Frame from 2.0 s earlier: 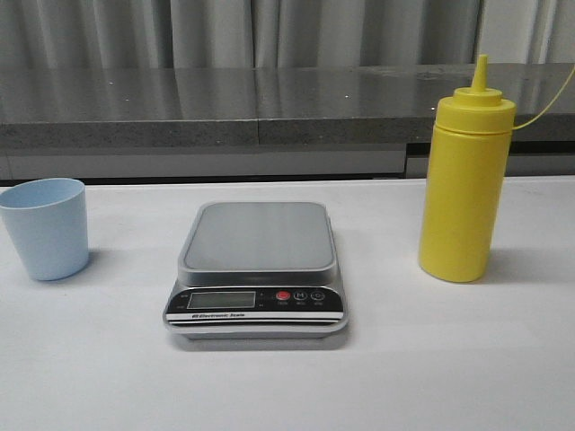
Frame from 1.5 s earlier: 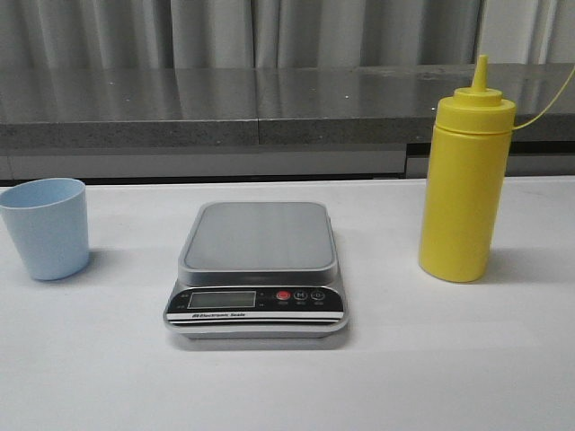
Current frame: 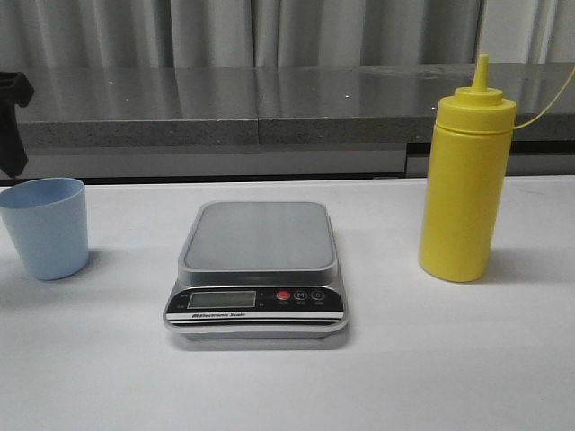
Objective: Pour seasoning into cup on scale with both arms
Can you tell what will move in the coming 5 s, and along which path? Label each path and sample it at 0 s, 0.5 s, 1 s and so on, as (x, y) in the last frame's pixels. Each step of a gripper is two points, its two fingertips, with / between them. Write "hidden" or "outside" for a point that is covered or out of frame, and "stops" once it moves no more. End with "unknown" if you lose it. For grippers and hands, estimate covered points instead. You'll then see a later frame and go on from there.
light blue cup: (47, 228) (42, 228) (43, 206) (179, 132) (238, 125) (248, 164) (253, 187) stops
robot's left gripper: outside outside/(4, 221) (1, 198)/(4, 198) (130, 65)/(133, 65) (210, 136)/(213, 137) (208, 149)/(221, 150) (199, 124)/(225, 127) (116, 20)/(122, 19) outside outside outside

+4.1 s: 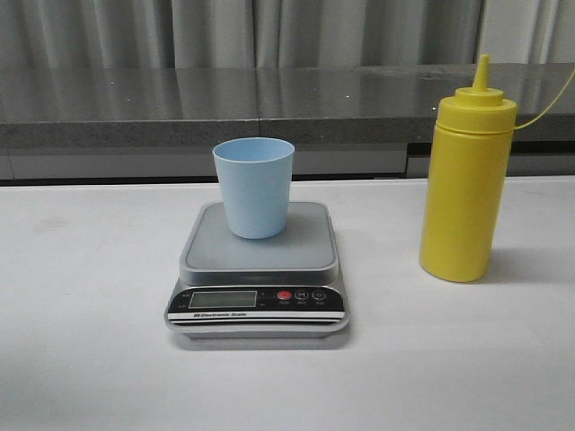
yellow squeeze bottle: (466, 180) (466, 180) (466, 180) (466, 180) (466, 180) (466, 180) (466, 180) (466, 179) (467, 174) (456, 153) (420, 108)
robot's right gripper: outside outside outside outside (538, 111)/outside (469, 180)/(538, 187) (440, 180)/(503, 186) (423, 181)/(483, 187) (429, 184)/(476, 188) (432, 158)/(480, 152) (378, 137)/(410, 103)

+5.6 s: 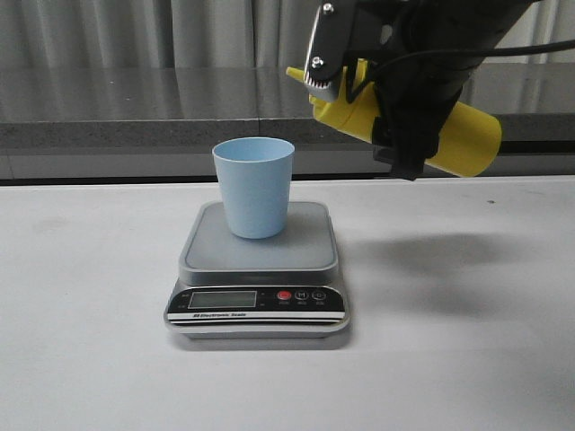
yellow squeeze bottle: (404, 120) (402, 93) (382, 88) (387, 85) (413, 82) (457, 90) (468, 130) (460, 161) (457, 165) (463, 171) (464, 172)
robot's right gripper: (384, 160)/(390, 112) (388, 132)/(379, 82) (374, 127)/(354, 79) (378, 134)/(369, 84) (381, 109)/(416, 77) (435, 95)/(481, 88) (426, 162)/(469, 156) (426, 173)/(468, 167) (423, 170)/(470, 164) (443, 158)/(495, 154) (565, 120)/outside

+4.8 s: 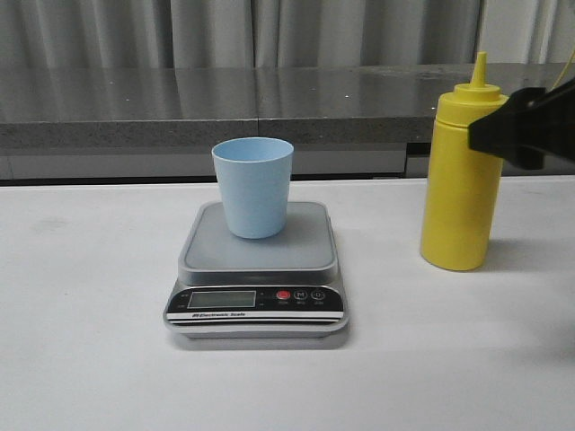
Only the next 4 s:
robot's right gripper: (494, 139)/(546, 136) outside outside stops

